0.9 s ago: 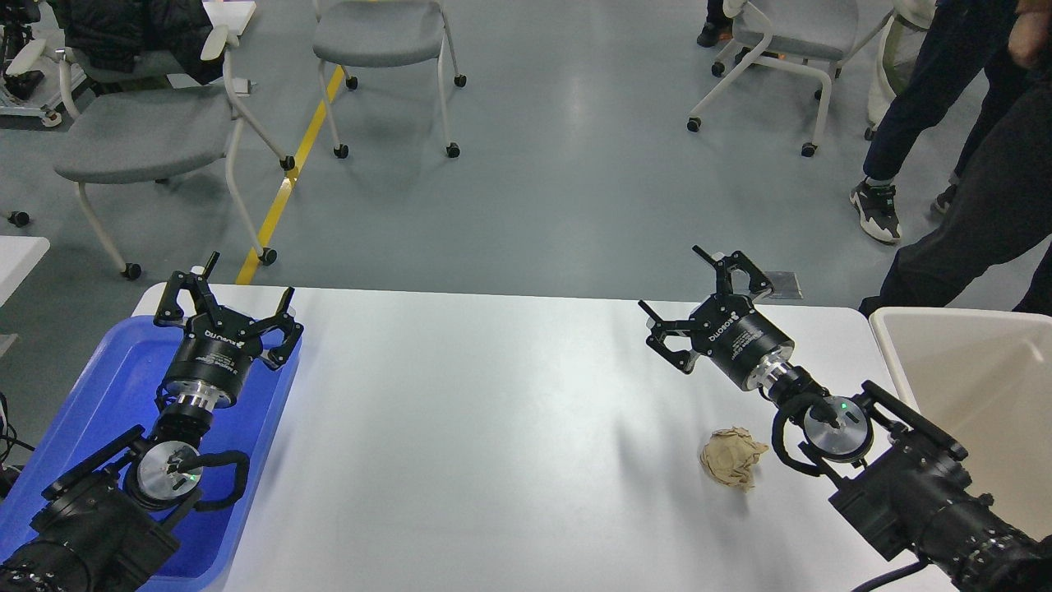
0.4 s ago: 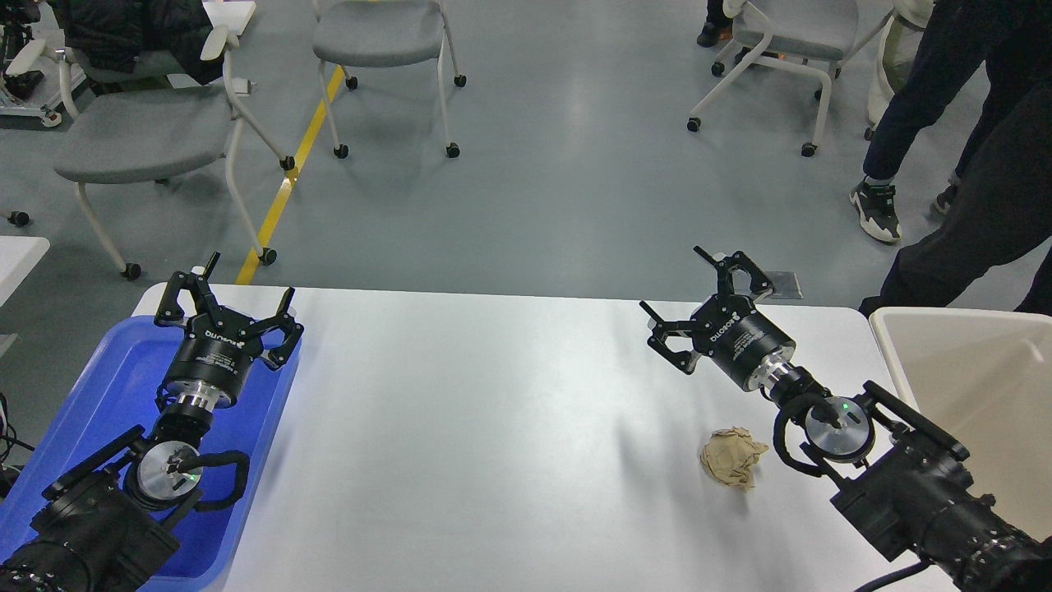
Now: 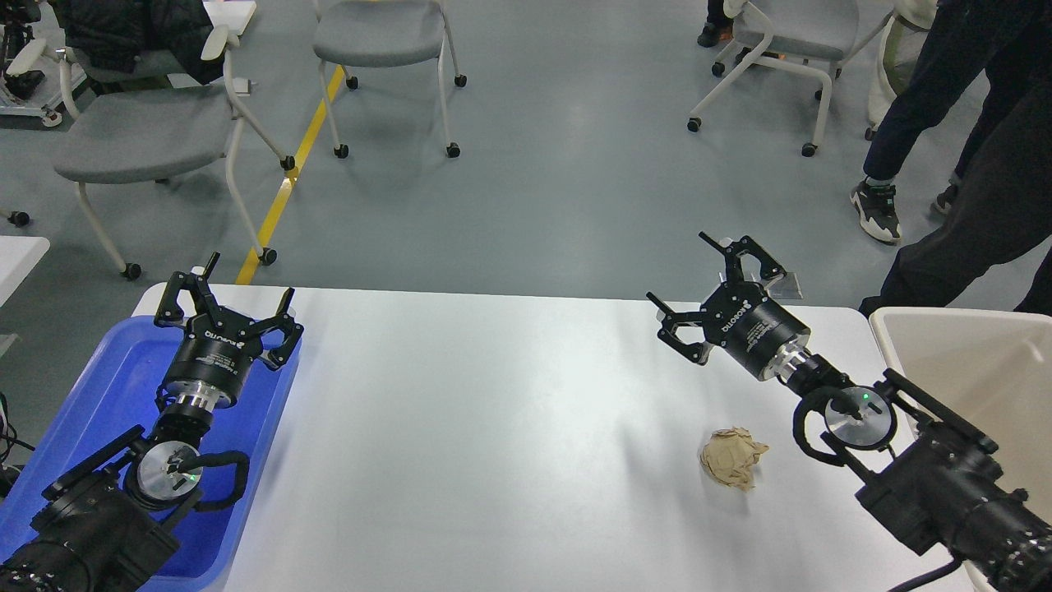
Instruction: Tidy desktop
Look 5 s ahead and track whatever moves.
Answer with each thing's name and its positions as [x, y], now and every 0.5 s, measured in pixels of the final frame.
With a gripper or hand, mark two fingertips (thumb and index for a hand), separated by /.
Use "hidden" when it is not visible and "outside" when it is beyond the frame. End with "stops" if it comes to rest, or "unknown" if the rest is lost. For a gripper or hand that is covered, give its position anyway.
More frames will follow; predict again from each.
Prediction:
crumpled brown paper ball: [733, 457] [733, 457] [733, 457] [733, 457] [733, 457] [733, 457] [733, 457] [733, 457] [730, 462] [740, 446] [750, 430]
robot's right gripper: [704, 240]/[654, 290] [781, 162]/[735, 229] [802, 166]/[798, 235] [736, 285]/[769, 326] [687, 358]/[730, 379] [676, 387]/[722, 393] [684, 408]/[733, 407] [685, 426]/[735, 423] [688, 435]/[737, 430] [691, 447]/[720, 443] [709, 446]/[709, 446]

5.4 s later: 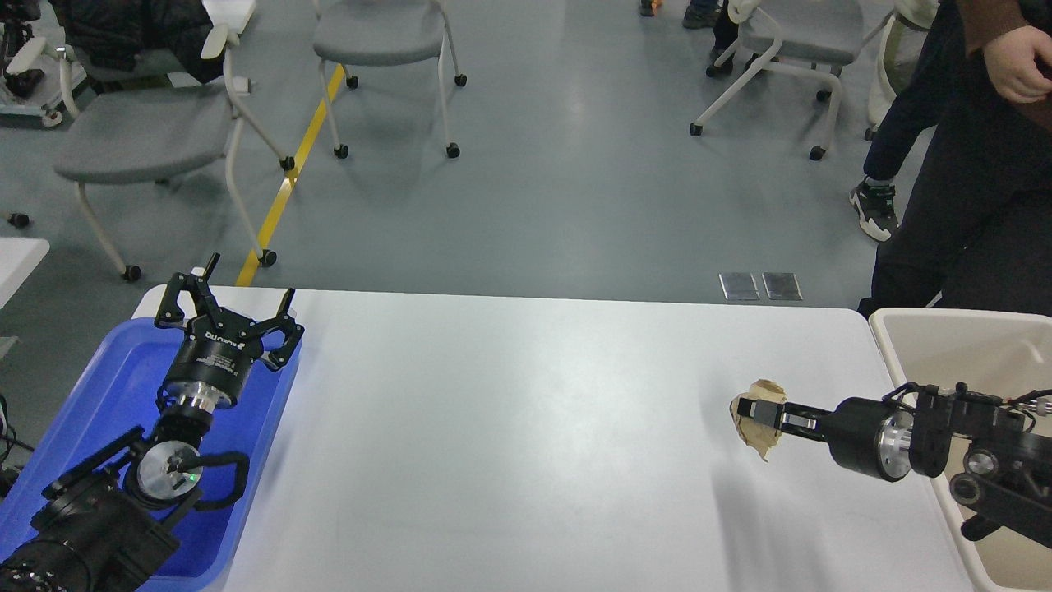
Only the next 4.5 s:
crumpled brown paper ball: [758, 418] [826, 310] [927, 201] [991, 211] [1015, 308] [1024, 393] hidden hidden hidden hidden
person's hand: [1050, 69]/[1044, 94] [996, 45]/[981, 60] [936, 18]/[932, 35] [892, 19]/[892, 40] [873, 24]/[872, 50] [870, 32]/[866, 62] [837, 84]/[827, 105] [803, 137]/[788, 148] [800, 138]/[790, 147] [807, 125]/[796, 135]
robot's right gripper: [737, 399]/[737, 399] [811, 273]/[811, 273] [930, 153]/[930, 153] outside outside outside outside/[1033, 444] outside/[1025, 444] outside/[996, 398] [941, 218]/[871, 259]

